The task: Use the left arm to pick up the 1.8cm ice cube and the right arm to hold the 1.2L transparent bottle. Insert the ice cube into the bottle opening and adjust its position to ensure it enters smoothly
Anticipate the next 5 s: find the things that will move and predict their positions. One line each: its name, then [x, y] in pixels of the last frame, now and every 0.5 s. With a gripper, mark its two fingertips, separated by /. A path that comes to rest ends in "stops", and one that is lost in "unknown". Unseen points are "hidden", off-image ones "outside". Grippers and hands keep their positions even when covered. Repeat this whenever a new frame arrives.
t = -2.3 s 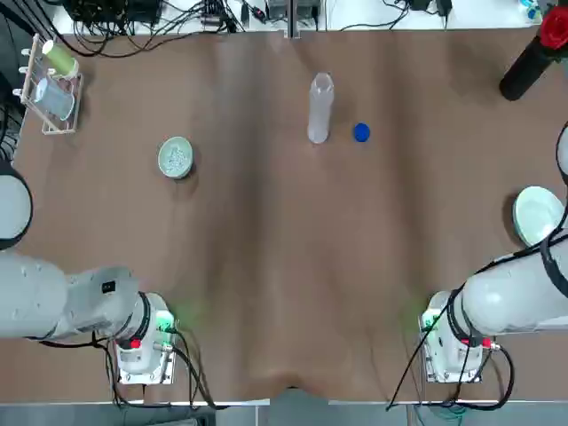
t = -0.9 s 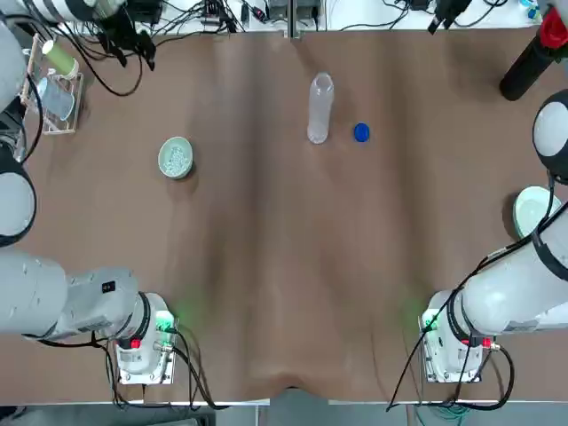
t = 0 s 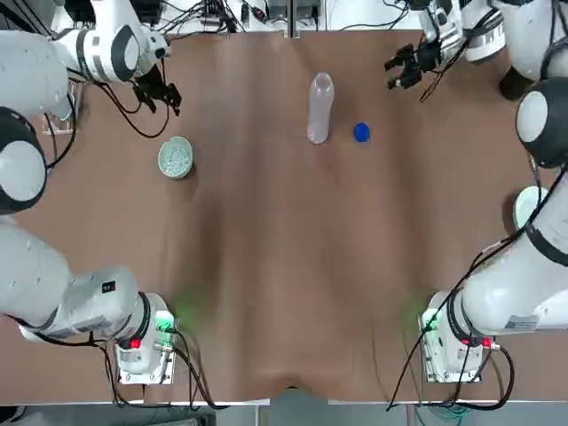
left gripper: [154, 112]/[177, 114] [161, 137]/[183, 139] [163, 152]/[185, 154] [164, 159]/[186, 161] [166, 162]/[187, 163] [166, 162]/[187, 163] [168, 164]/[186, 164] [170, 164]/[185, 165] [170, 161]/[183, 161] [168, 156]/[183, 157] [167, 152]/[182, 153]
right gripper: [384, 66]/[388, 86] [353, 83]/[356, 108] [336, 97]/[338, 123] [330, 105]/[329, 130] [328, 103]/[326, 129] [325, 103]/[323, 129] [325, 102]/[323, 128] stops

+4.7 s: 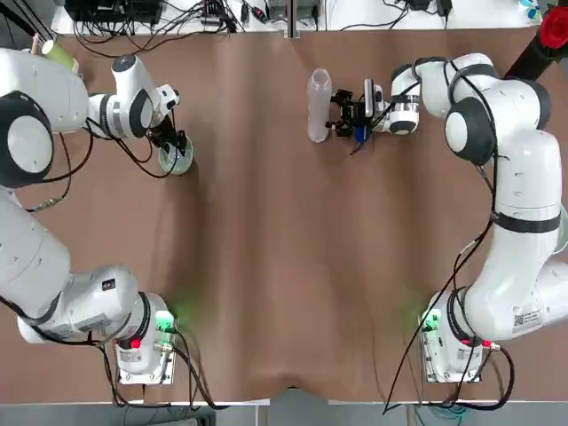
small clear ice cube: [176, 154] [175, 151] [174, 149] [174, 147] [173, 145] [173, 144] [173, 144] [173, 136] [179, 115] [194, 87] [221, 71]
left gripper: [168, 154]/[183, 154] [166, 151]/[181, 152] [166, 148]/[181, 150] [165, 145]/[180, 147] [164, 143]/[179, 145] [164, 142]/[179, 144] [164, 142]/[179, 144] [165, 134]/[180, 136] [172, 113]/[188, 115] [187, 86]/[204, 86] [214, 73]/[232, 72]

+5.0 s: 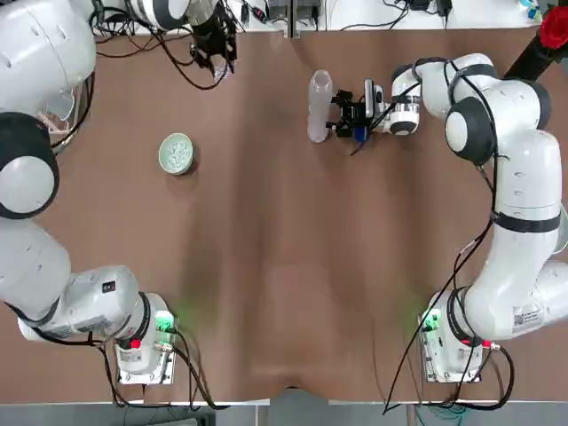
small clear ice cube: [221, 71] [261, 68] [290, 68] [312, 69] [318, 71] [320, 74] [321, 76] stops
left gripper: [214, 73]/[232, 72] [254, 69]/[272, 65] [283, 71]/[300, 64] [305, 73]/[321, 66] [311, 75]/[328, 67] [313, 77]/[330, 68] [314, 80]/[331, 70] stops

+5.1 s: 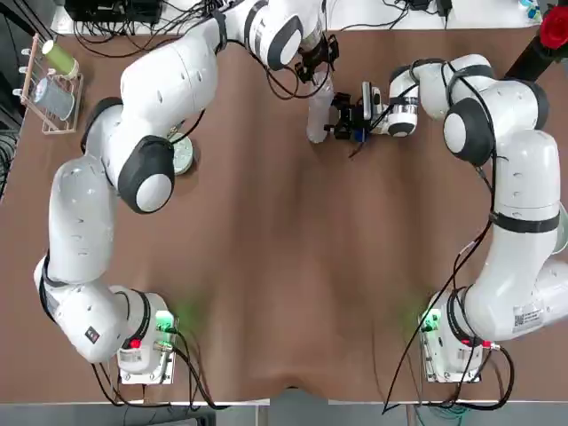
left gripper: [312, 83]/[334, 71] [311, 83]/[334, 70] [292, 73]/[318, 61] [260, 58]/[289, 49] [227, 45]/[258, 39] [194, 44]/[225, 41] outside outside outside outside outside
right gripper: [326, 101]/[323, 127] [326, 101]/[324, 127] [334, 99]/[332, 125] [346, 96]/[346, 121] [361, 88]/[364, 112] [391, 63]/[398, 84] [419, 54]/[433, 67] [447, 45]/[469, 49] [464, 40]/[490, 38] outside outside

